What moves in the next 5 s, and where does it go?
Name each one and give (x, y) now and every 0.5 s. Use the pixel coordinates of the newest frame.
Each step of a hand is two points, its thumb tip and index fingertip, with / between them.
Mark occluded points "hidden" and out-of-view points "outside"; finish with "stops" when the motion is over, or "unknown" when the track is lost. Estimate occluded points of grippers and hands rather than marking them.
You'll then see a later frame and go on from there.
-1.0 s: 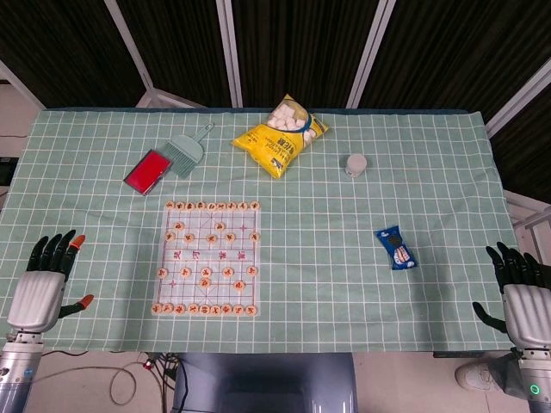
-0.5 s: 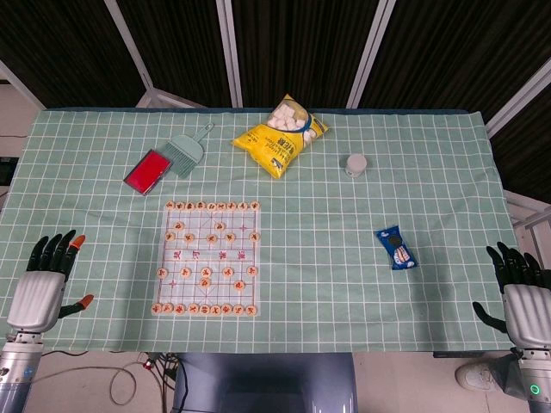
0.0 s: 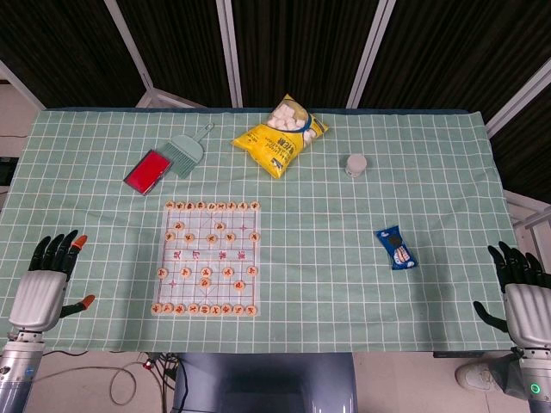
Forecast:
left robot hand: (94, 296)/(86, 236) (102, 292)/(101, 232) (152, 291)/(163, 256) (183, 294)/(197, 271) (193, 293)/(207, 274) (197, 293)/(210, 275) (201, 293)/(212, 275) (203, 292)/(213, 277) stops

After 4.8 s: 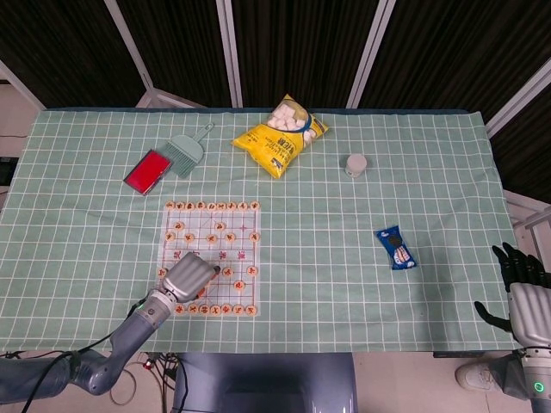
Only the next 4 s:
round wooden Chinese chess piece: (205, 281) (207, 282) (207, 263) hidden hidden hidden (211, 237) stops
left robot hand: (204, 290)/(213, 277) (207, 290)/(214, 278) (207, 270)/(214, 257) (208, 253)/(216, 241) (210, 246)/(217, 234) (210, 244)/(217, 232) (210, 244)/(216, 231) (212, 244)/(221, 228) (201, 239)/(214, 208)

